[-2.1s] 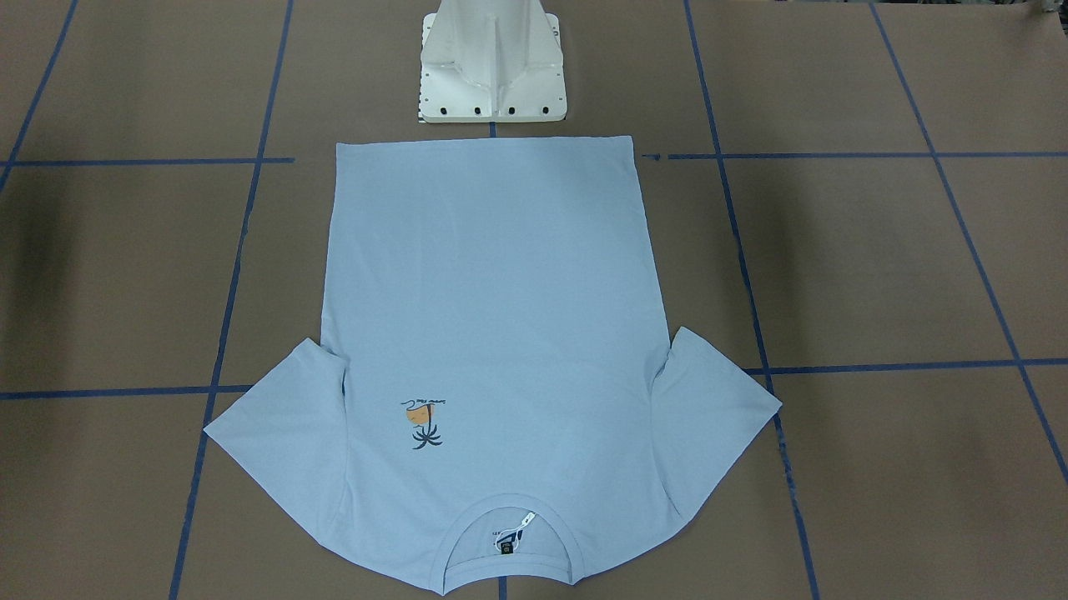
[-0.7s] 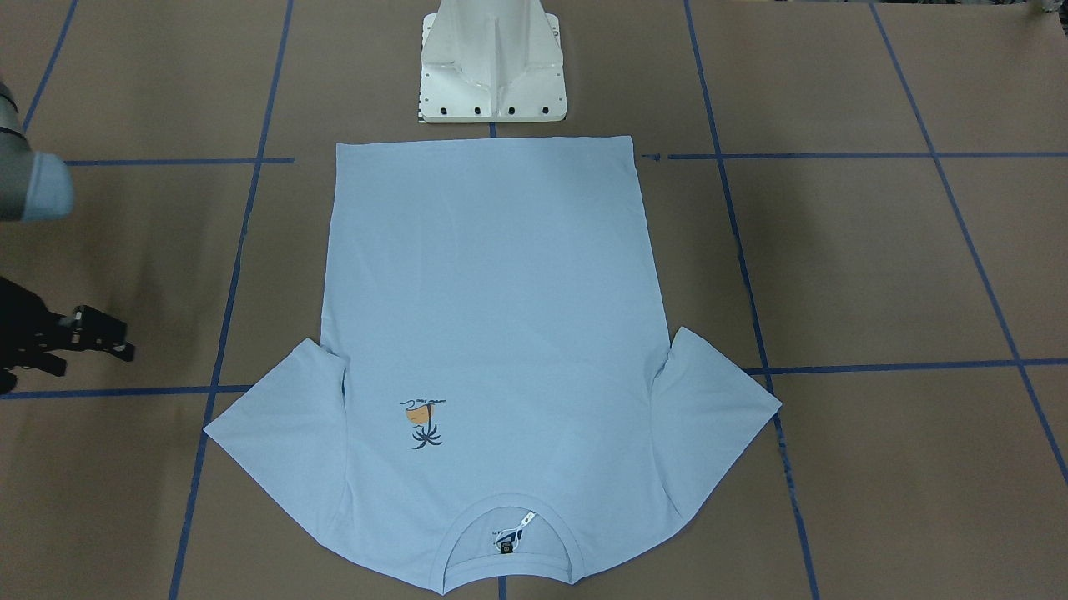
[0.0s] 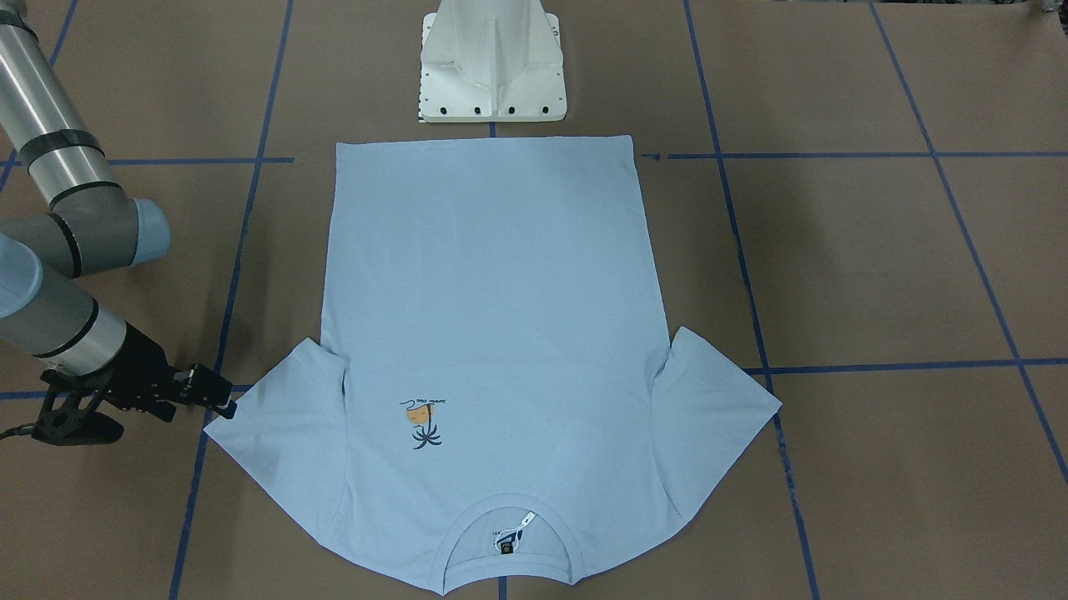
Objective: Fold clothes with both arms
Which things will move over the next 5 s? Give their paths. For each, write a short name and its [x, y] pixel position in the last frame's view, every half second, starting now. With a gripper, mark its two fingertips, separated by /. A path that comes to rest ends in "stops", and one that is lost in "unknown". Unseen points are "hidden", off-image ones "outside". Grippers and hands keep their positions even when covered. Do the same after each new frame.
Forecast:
robot's left gripper: outside outside outside outside outside outside outside/[1007, 262] [848, 348]/[795, 331] [826, 426]/[770, 416] [816, 423]/[762, 419] [810, 415]/[759, 416]
robot's right gripper: [236, 418]/[180, 421] [237, 433]/[186, 434] [230, 431]/[193, 430] [221, 429]/[220, 429] [343, 420]/[343, 420] [436, 440]/[436, 440] [481, 430]/[448, 427] [440, 421]/[382, 416] [341, 424]/[287, 419] [286, 421]/[236, 416] [277, 410]/[227, 406]

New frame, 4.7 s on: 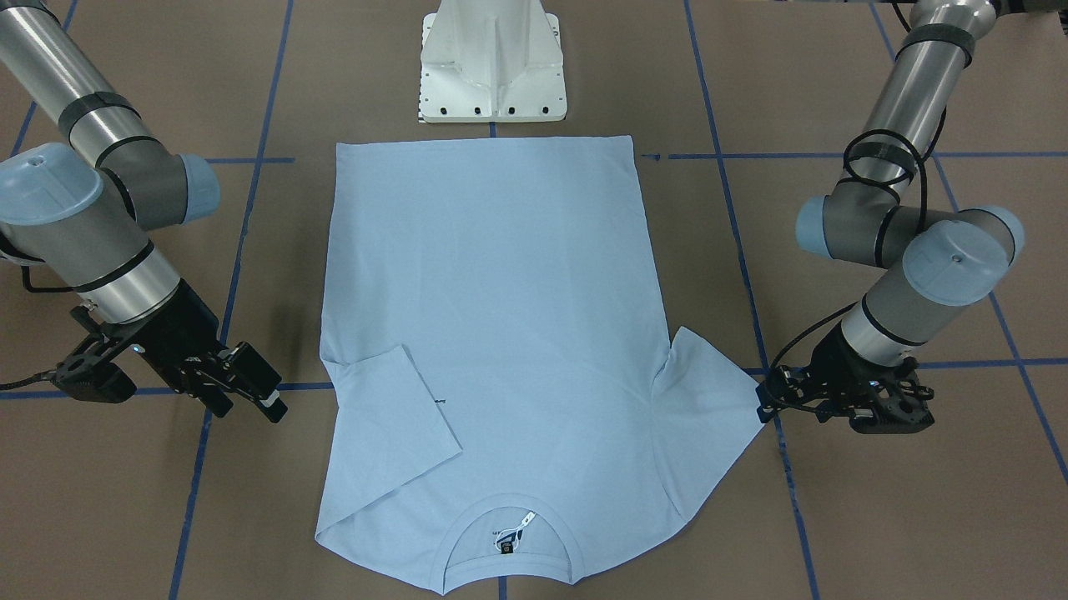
robot's left gripper: [815, 419]/[762, 418] [799, 410]/[749, 411] [791, 406]/[744, 406] [788, 406]/[745, 405] [778, 406]/[747, 406] [754, 406]/[748, 406] [716, 401]/[715, 401] [594, 387]/[592, 387] [566, 401]/[564, 401] [568, 347]/[528, 345] [596, 273]/[553, 262]
robot's right gripper: [280, 418]/[230, 413] [275, 408]/[226, 405] [274, 409]/[224, 405] [274, 408]/[224, 405] [275, 408]/[224, 404] [274, 407]/[224, 403] [265, 407]/[215, 403] [203, 410]/[150, 408] [198, 411]/[146, 408] [286, 371]/[239, 367] [386, 248]/[339, 240]

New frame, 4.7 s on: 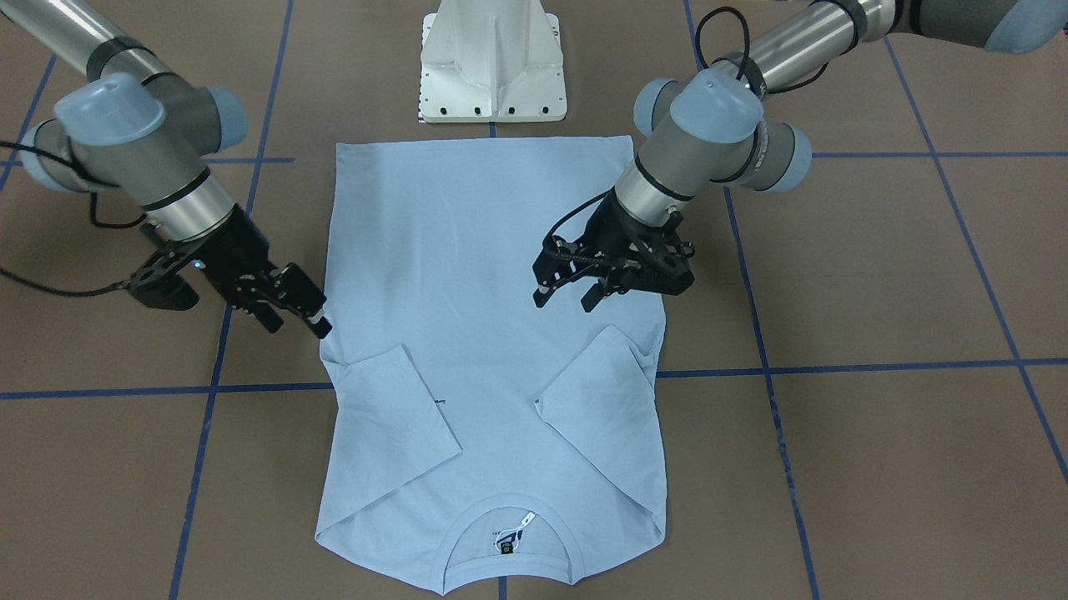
robot's left gripper: [582, 310]/[537, 305] [603, 258]/[560, 247] [610, 252]/[566, 239] [610, 251]/[566, 238] [611, 251]/[567, 238] [610, 250]/[566, 237] [592, 207]/[544, 192] [619, 155]/[578, 155] [634, 144]/[598, 152] [641, 145]/[608, 154] [638, 139]/[608, 146]
robot's right gripper: [327, 333]/[282, 328] [403, 196]/[359, 185] [379, 154]/[345, 139] [360, 154]/[329, 139] [355, 156]/[331, 144] [347, 151]/[346, 151] [353, 145]/[352, 145] stops

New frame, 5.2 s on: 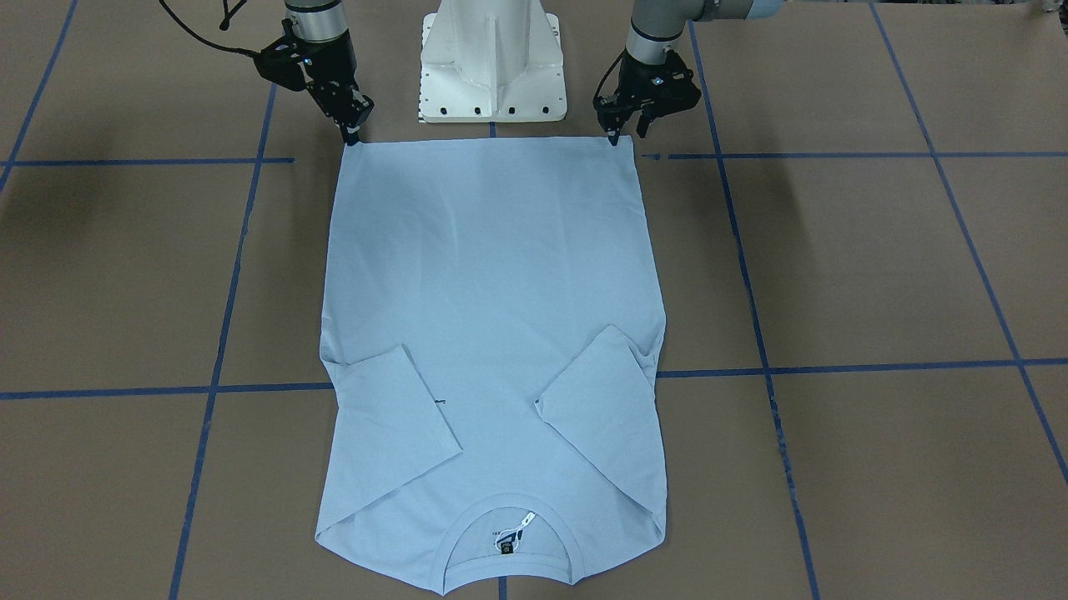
light blue T-shirt: [492, 360] [492, 360] [492, 360] [491, 350] [489, 337] [490, 358] [492, 387] [494, 402] [496, 411] [497, 419] [496, 422]
robot's left gripper: [636, 139]/[611, 146] [636, 141]/[613, 147] [624, 144]/[623, 144] [610, 121]/[609, 121] [596, 92]/[596, 92] [607, 145]/[606, 145] [659, 245]/[658, 245] [688, 323]/[687, 323] [697, 387]/[697, 387] [700, 439]/[699, 440] [703, 458]/[702, 458]
robot's right gripper: [354, 144]/[353, 144] [353, 145]/[352, 144] [352, 145]/[352, 145] [345, 136]/[345, 135] [334, 114]/[333, 114] [343, 188]/[342, 188] [307, 305]/[306, 305] [289, 403]/[288, 403] [302, 457]/[301, 457] [302, 490]/[300, 490] [294, 495]/[293, 494]

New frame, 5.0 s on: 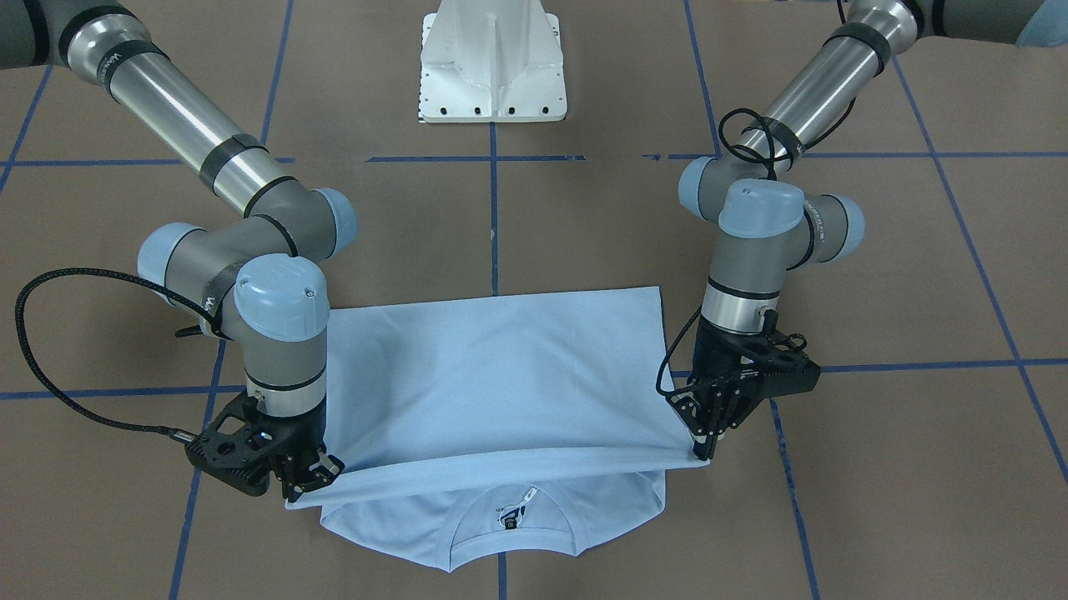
light blue T-shirt: [496, 422] [494, 422] [493, 423] [492, 423] [492, 423] [492, 423] [492, 423] [492, 423] [473, 383] [437, 307] [404, 236]
robot's left gripper: [703, 457]/[702, 457] [704, 468]/[702, 469] [719, 473]/[704, 476] [713, 475]/[697, 477] [715, 473]/[699, 476] [717, 473]/[701, 476] [717, 472]/[702, 475] [718, 472]/[703, 475] [717, 472]/[702, 475] [671, 436]/[653, 436] [638, 359]/[608, 353]
robot's right gripper: [294, 495]/[293, 494] [294, 492]/[293, 492] [312, 476]/[293, 467] [318, 388]/[287, 375] [323, 324]/[297, 309] [328, 317]/[303, 303] [326, 325]/[305, 312] [323, 322]/[321, 321] [322, 304]/[321, 303] [330, 172]/[328, 171] [347, 76]/[346, 76]

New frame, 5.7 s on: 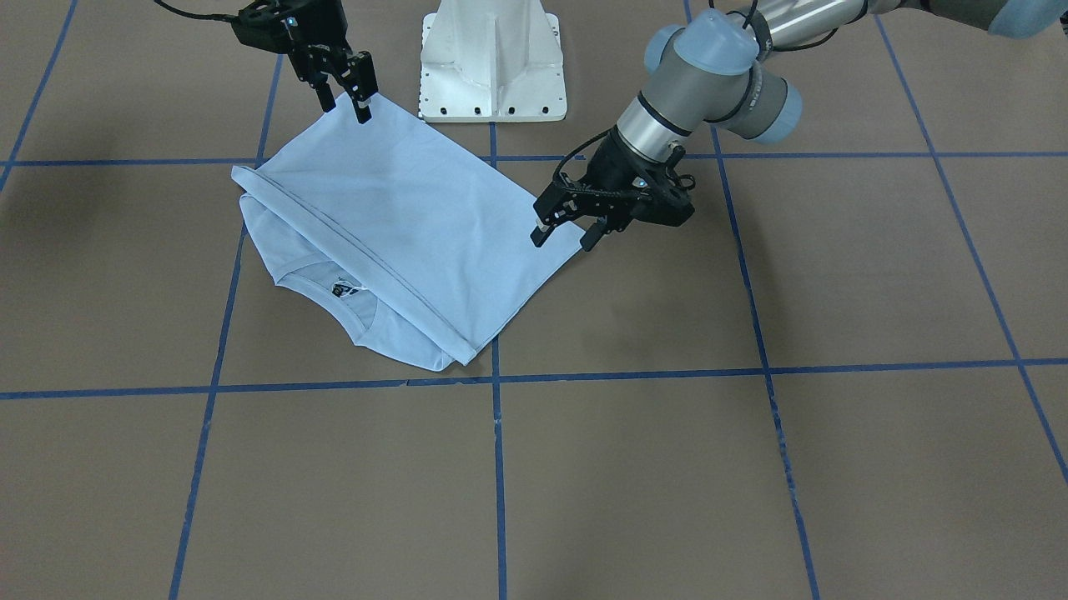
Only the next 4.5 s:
light blue T-shirt: [404, 230] [404, 230] [404, 230] [404, 230] [456, 265] [503, 314] [537, 362] [542, 371] stops
robot's left gripper: [582, 252]/[536, 246] [588, 229]/[546, 236] [592, 236]/[557, 245] [588, 245]/[569, 250] [614, 284]/[613, 284] [678, 421]/[677, 422] [664, 523]/[661, 524] [686, 488]/[658, 497] [682, 459]/[655, 466] [686, 458]/[659, 464]
robot's right gripper: [365, 123]/[333, 113] [354, 195]/[307, 181] [355, 235]/[308, 219] [355, 241]/[309, 225] [348, 254]/[301, 237] [358, 308]/[312, 293] [388, 326]/[343, 316] [441, 301]/[392, 295] [495, 246]/[439, 251] [501, 227]/[452, 242]

